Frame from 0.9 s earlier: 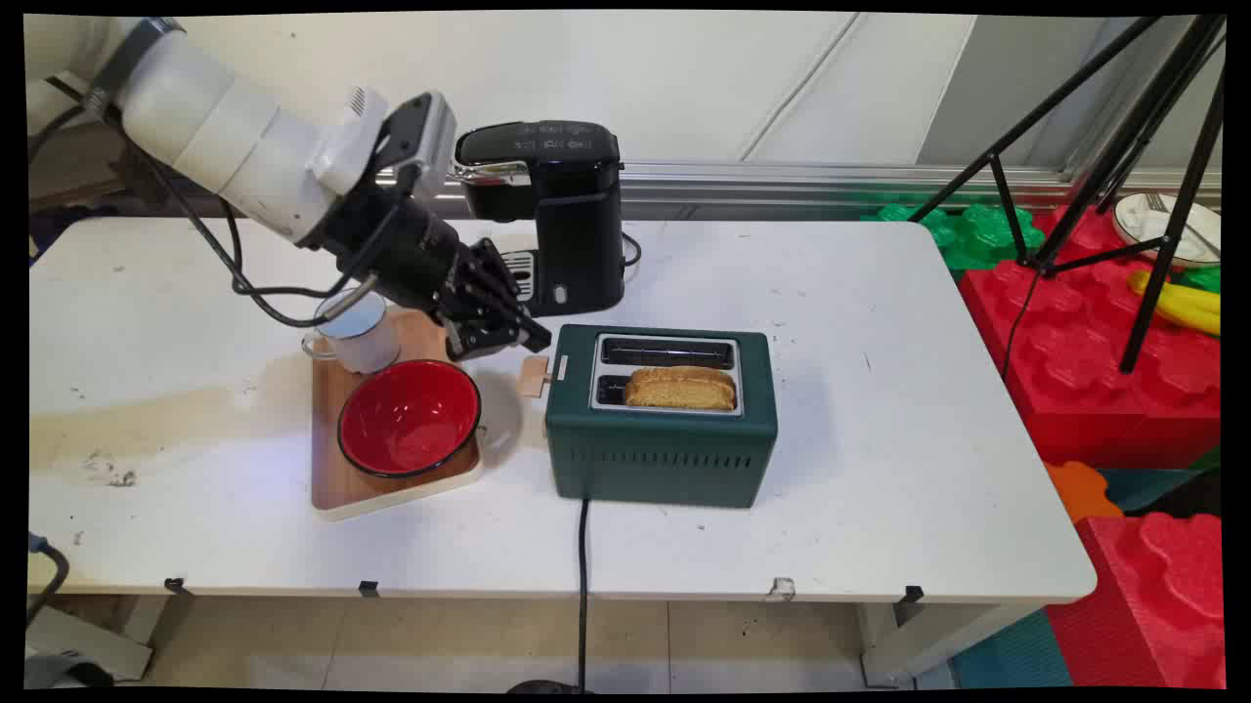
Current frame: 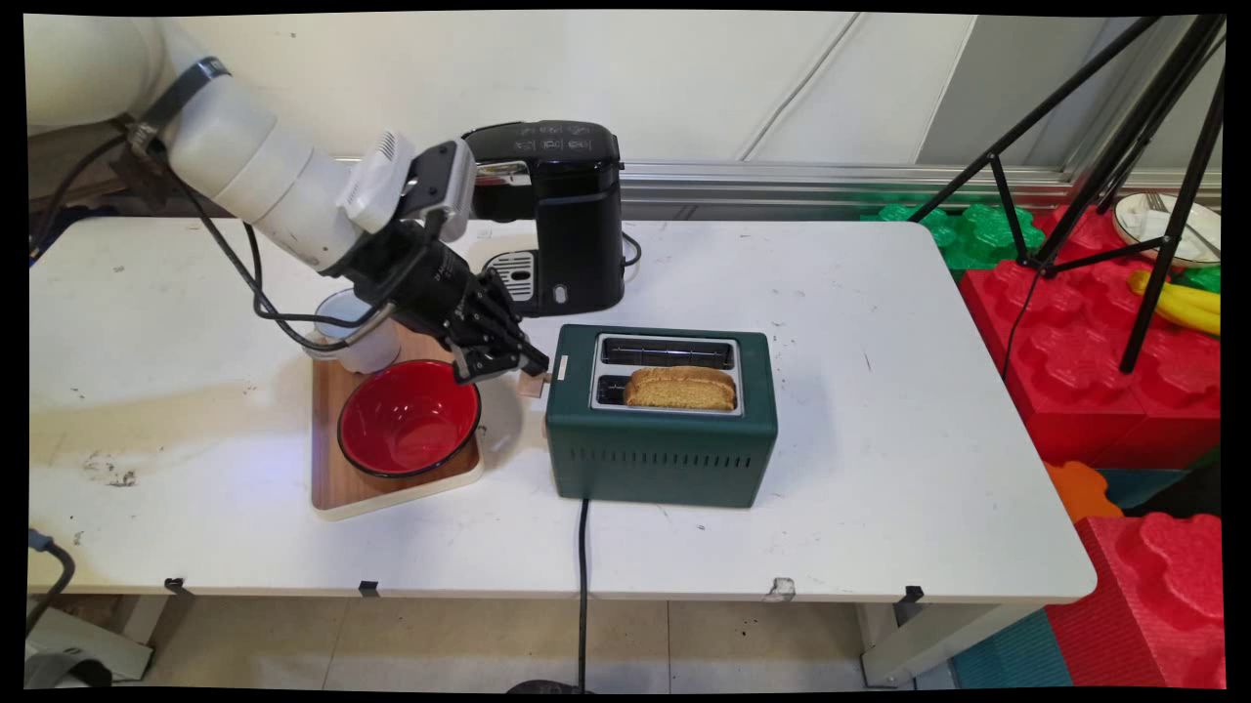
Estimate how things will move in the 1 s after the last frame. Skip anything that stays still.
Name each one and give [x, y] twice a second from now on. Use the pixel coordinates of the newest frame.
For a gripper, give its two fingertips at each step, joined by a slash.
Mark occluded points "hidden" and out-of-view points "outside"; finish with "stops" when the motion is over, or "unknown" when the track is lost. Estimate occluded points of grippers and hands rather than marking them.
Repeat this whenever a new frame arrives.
beige toaster lever: [534, 377] [536, 390] [538, 406]
black robot gripper: [538, 373]/[547, 361] [545, 384]/[553, 372] [543, 398]/[551, 387]

